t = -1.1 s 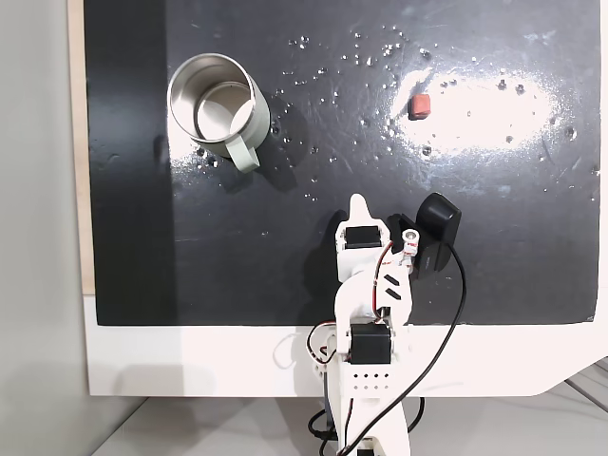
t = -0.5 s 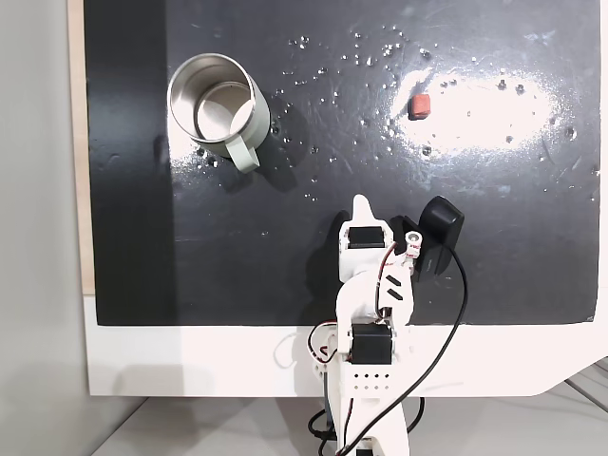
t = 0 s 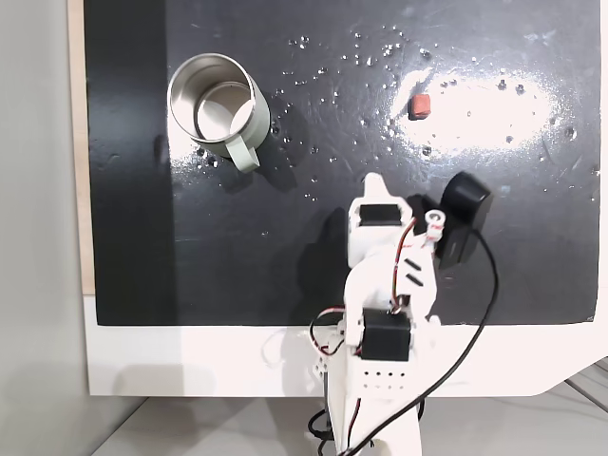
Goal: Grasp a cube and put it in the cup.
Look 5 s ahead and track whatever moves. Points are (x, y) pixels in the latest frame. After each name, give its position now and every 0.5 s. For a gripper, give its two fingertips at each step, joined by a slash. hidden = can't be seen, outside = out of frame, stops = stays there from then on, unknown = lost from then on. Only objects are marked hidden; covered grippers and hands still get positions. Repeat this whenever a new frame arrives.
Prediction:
gripper: (373, 178)/(373, 178) (421, 115)/(421, 115) (422, 111)/(422, 111) (417, 117)/(415, 94) (422, 130)/(418, 93) (429, 122)/(425, 87) (427, 122)/(423, 93) (430, 119)/(428, 101) (436, 108)/(435, 98) (434, 78)/(434, 66) (407, 62)/(405, 49)

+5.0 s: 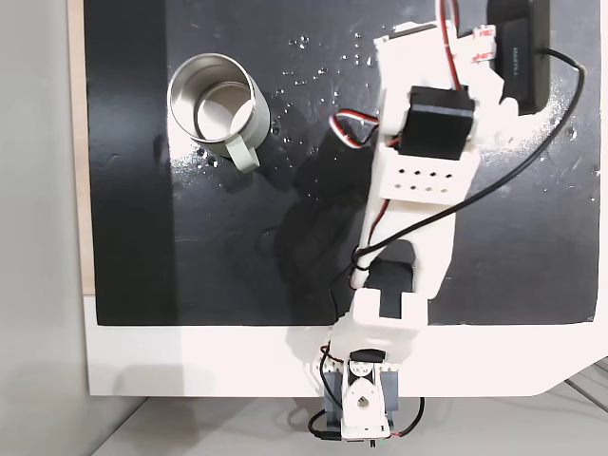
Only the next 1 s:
gripper: (407, 62)/(405, 49) (289, 71)/(284, 60) (230, 95)/(225, 87)

